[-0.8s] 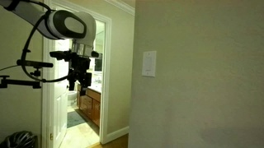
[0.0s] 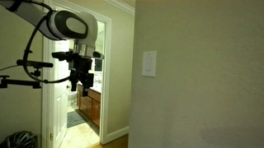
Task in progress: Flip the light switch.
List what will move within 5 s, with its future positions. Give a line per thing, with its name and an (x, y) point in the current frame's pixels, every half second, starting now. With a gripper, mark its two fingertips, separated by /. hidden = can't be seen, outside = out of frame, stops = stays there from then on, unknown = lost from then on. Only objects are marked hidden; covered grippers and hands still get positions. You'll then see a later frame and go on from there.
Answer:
black two-finger gripper: (73, 91)/(85, 96) (90, 96)/(101, 101) (98, 98)/(110, 102) (101, 98)/(113, 102) (113, 93)/(125, 97) (130, 83)/(138, 85) (137, 77)/(141, 77) (142, 72)/(143, 72) (144, 69)/(146, 69) (146, 66)/(148, 66) (146, 66)/(148, 66)

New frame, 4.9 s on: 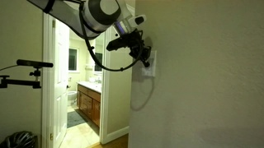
black two-finger gripper: (146, 66)/(148, 66) (146, 68)/(147, 67) (143, 74)/(145, 74) (140, 80)/(142, 80) (140, 75)/(141, 75) (141, 72)/(143, 71) (143, 72)/(144, 71) (144, 72)/(145, 72) (142, 76)/(143, 76) (134, 85)/(135, 85) (129, 90)/(131, 91)

